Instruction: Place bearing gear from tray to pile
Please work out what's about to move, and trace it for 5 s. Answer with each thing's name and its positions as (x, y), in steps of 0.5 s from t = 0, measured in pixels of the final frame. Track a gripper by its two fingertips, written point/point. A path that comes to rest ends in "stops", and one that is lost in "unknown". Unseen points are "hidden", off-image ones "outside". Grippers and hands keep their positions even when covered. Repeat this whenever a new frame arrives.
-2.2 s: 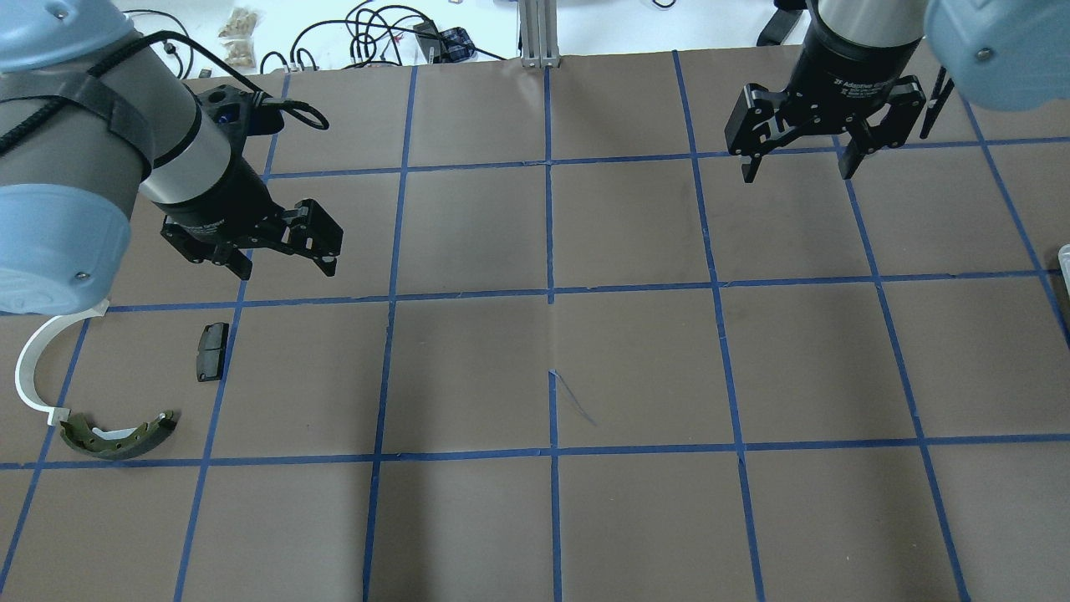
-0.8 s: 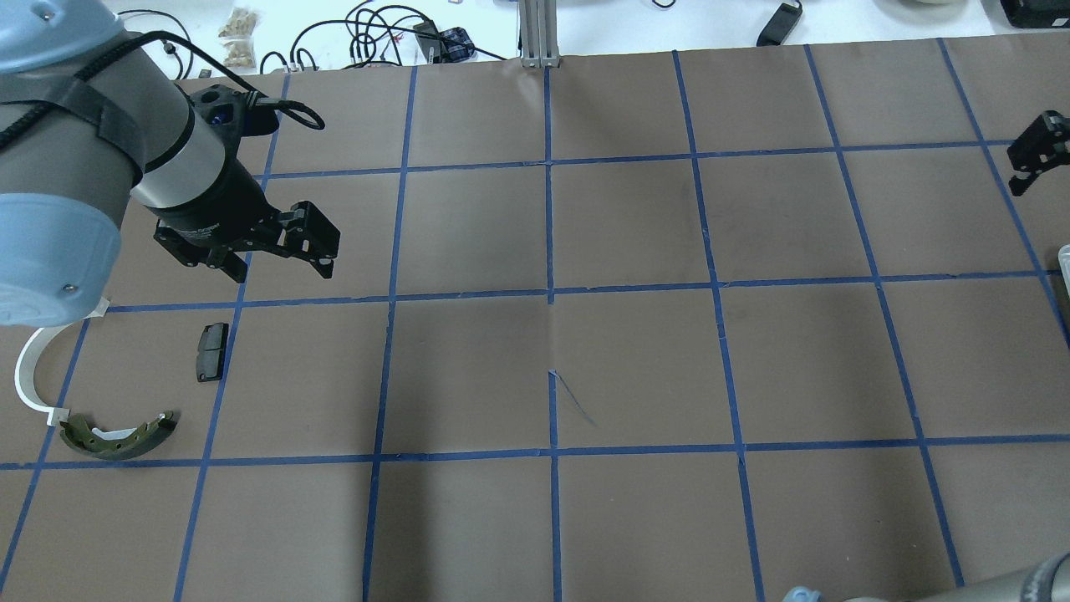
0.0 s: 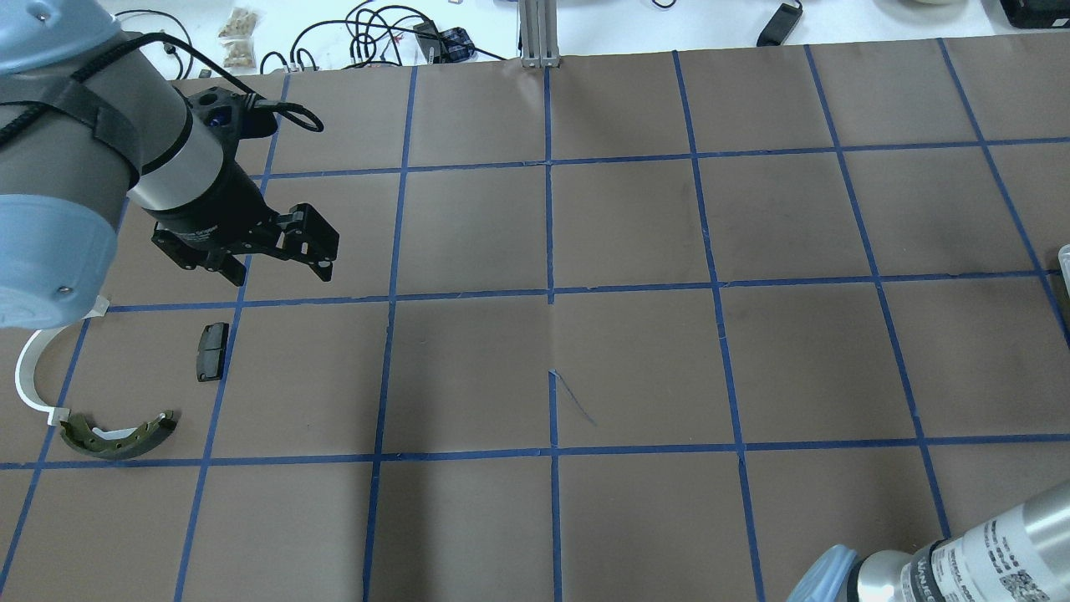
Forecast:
robot's right gripper: outside outside outside outside outside outside outside outside outside outside (890, 212)/(900, 208)

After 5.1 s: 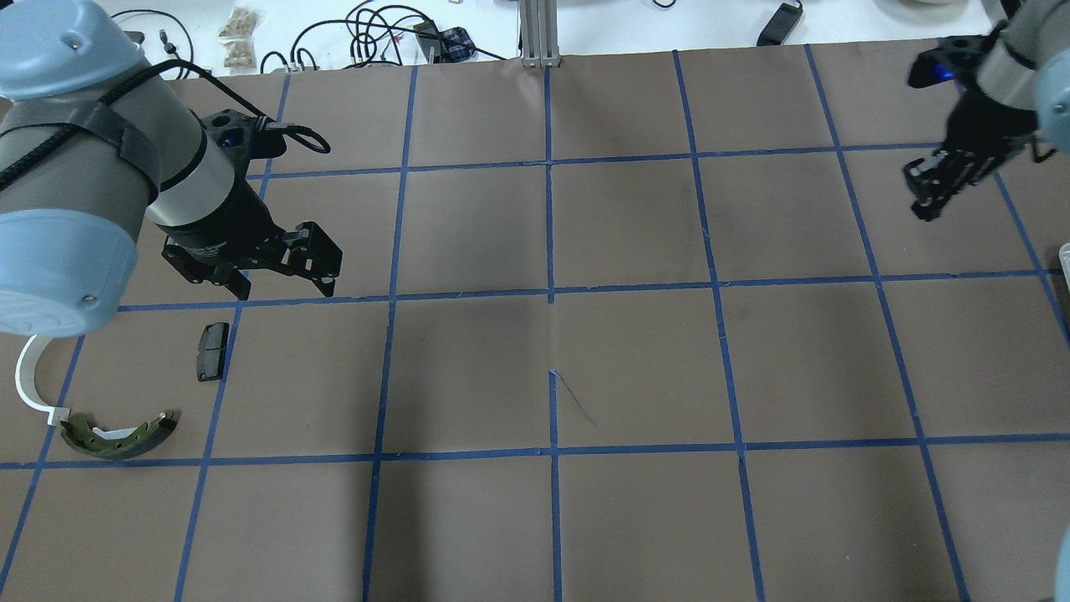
small black bearing gear: (925, 212) (718, 263) (527, 312) (522, 335) (522, 339) (522, 339) (522, 339) (522, 339) (522, 339) (512, 326) (500, 309)
robot's left gripper: (251, 293)/(328, 290) (252, 294)/(329, 291) (252, 295)/(328, 292) (249, 297)/(326, 293) (252, 304)/(328, 299) (302, 310)/(374, 306) (404, 314)/(470, 315) (473, 328)/(533, 333) (497, 343)/(545, 349) (514, 346)/(535, 349) (509, 328)/(527, 331)
robot's right gripper: (856, 213)/(866, 209) (626, 263)/(634, 258) (541, 313)/(549, 309) (523, 333)/(558, 312) (578, 280)/(626, 247) (753, 222)/(815, 204) (950, 193)/(1025, 178) (1058, 243)/outside outside outside outside

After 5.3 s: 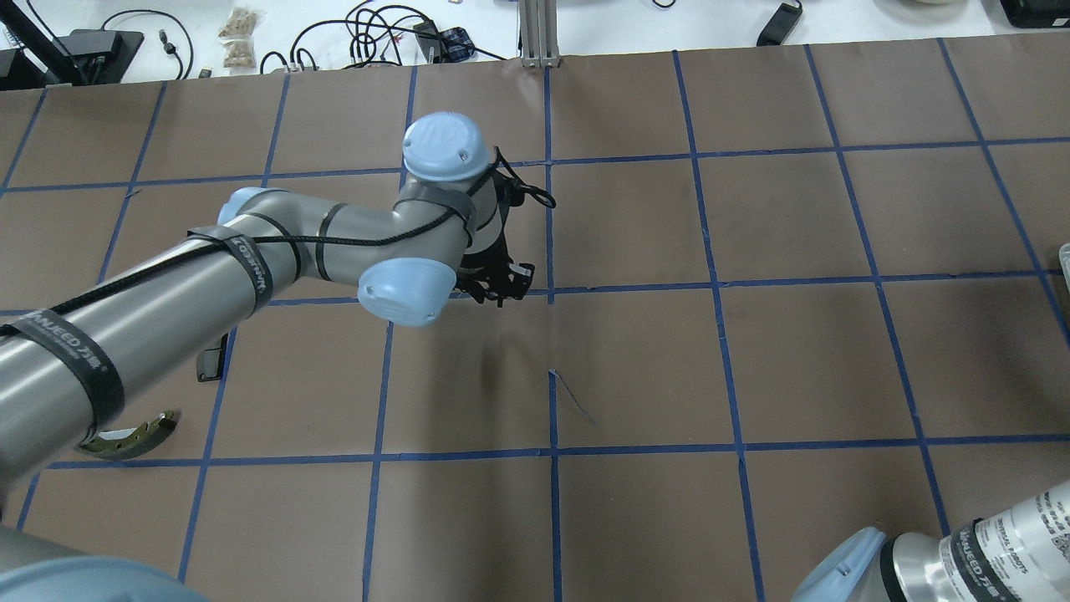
small black bearing gear: (492, 298) (373, 258) (264, 272) (178, 307) (148, 342) (150, 358) (153, 362) stops
small black bearing gear: hidden hidden hidden hidden hidden (998, 239) (865, 255) (699, 274) (542, 295) (524, 330) (512, 339)
robot's left gripper: (478, 298)/(496, 301) (370, 260)/(389, 262) (258, 276)/(277, 278) (175, 311)/(194, 311) (135, 351)/(152, 352) (144, 363)/(161, 364) (148, 365)/(165, 367) (139, 363)/(168, 366) (121, 334)/(173, 342) (151, 297)/(204, 308) (210, 278)/(262, 293)
robot's right gripper: outside outside outside outside outside (1036, 257)/(1036, 245) (848, 211)/(854, 200) (664, 235)/(676, 226) (539, 308)/(554, 304) (515, 326)/(535, 324) (563, 251)/(626, 248)

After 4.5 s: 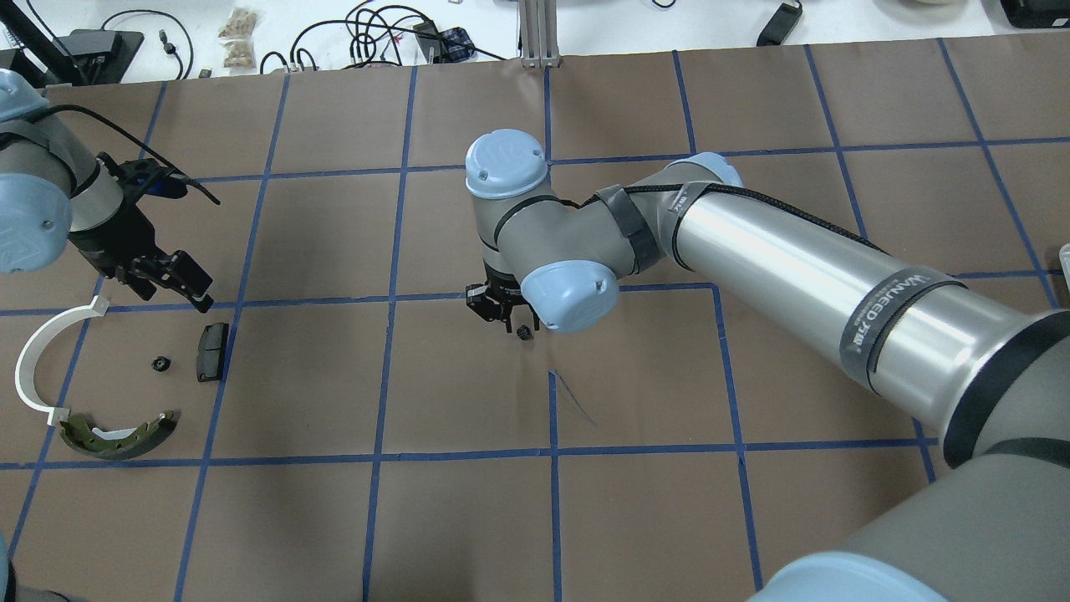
small black bearing gear: (523, 331) (512, 339) (512, 339) (512, 339) (512, 339) (512, 339) (511, 339) (507, 335) (447, 306) (316, 285) (154, 314)
robot's left gripper: (153, 296)/(205, 308) (212, 277)/(265, 293) (319, 271)/(373, 291) (390, 292)/(449, 306) (444, 305)/(503, 316) (474, 321)/(529, 332) (488, 338)/(526, 347) (494, 340)/(512, 345) (417, 303)/(436, 306) (265, 293)/(285, 297) (149, 318)/(168, 321)
robot's right gripper: (515, 324)/(537, 323) (565, 248)/(629, 246) (660, 190)/(737, 184) (738, 174)/(827, 158) (741, 180)/(833, 164) (752, 166)/(846, 156) (753, 172)/(846, 161) (752, 175)/(845, 164) stops

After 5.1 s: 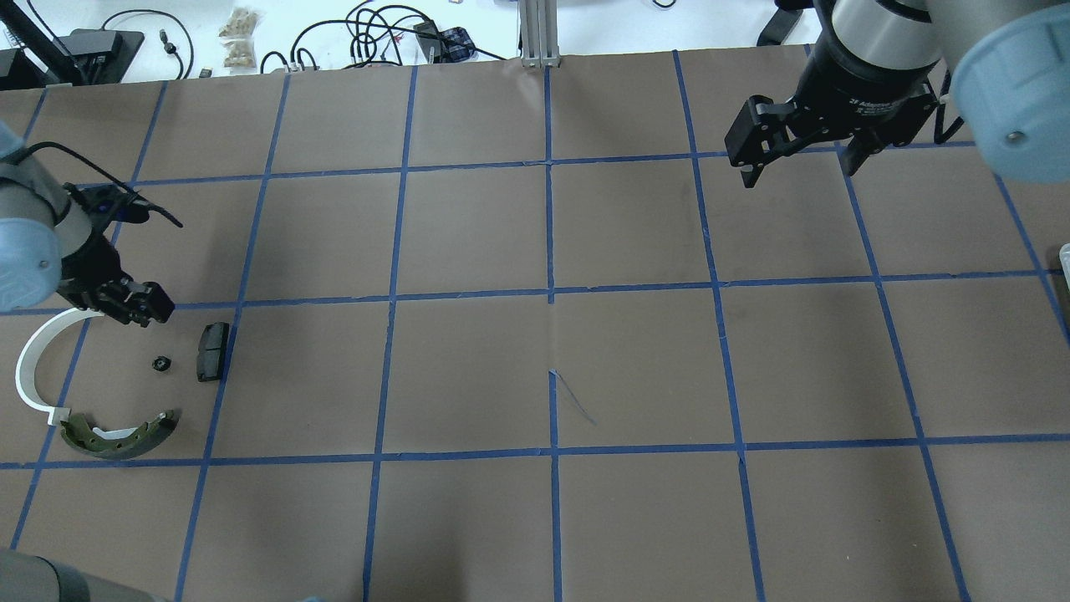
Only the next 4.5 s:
small black bearing gear: (134, 318) (130, 330) (126, 342) (129, 350) (135, 357) (133, 365) stops
robot's left gripper: (137, 322)/(156, 325) (113, 341)/(129, 344) (126, 346)/(142, 349) (131, 353)/(146, 355) (139, 362)/(154, 365) (124, 360)/(155, 366) (101, 337)/(145, 343) (107, 297)/(164, 297) (161, 255)/(226, 259) (242, 243)/(315, 248)

